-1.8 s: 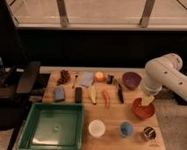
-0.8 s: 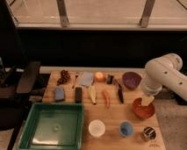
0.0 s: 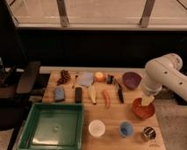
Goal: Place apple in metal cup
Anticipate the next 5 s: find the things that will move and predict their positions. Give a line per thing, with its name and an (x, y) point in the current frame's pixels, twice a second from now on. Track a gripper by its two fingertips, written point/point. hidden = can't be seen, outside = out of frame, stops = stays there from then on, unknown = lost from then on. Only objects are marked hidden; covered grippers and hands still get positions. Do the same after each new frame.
robot's right gripper: (144, 105)/(139, 88) (144, 104)/(139, 87) (126, 88)/(121, 73) (114, 76)/(111, 62) (113, 78)/(110, 63) (101, 80)/(99, 67) (99, 82)/(97, 68) (99, 80)/(98, 67) (100, 80)/(100, 67) (101, 81)/(101, 68) (100, 82)/(100, 70)

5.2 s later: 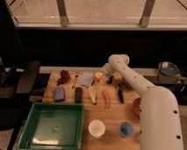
red-yellow apple: (99, 77) (99, 77) (99, 76) (104, 72) (111, 73) (118, 80) (117, 80) (125, 86) (138, 99) (145, 109) (148, 114)
robot's right gripper: (100, 82)/(101, 71) (100, 79)/(100, 74) (100, 76)/(100, 75) (104, 69)/(104, 68) (113, 74)/(113, 73) (120, 80)/(120, 79) (120, 80)/(120, 79) (126, 85)/(126, 83) (141, 100)/(141, 99) (148, 107)/(148, 106) (148, 107)/(148, 106)

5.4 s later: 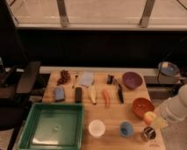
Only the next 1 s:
red-yellow apple: (150, 118) (150, 125) (151, 130)
robot's right gripper: (154, 119)/(154, 117) (155, 126)/(155, 124) (155, 134)/(157, 125)

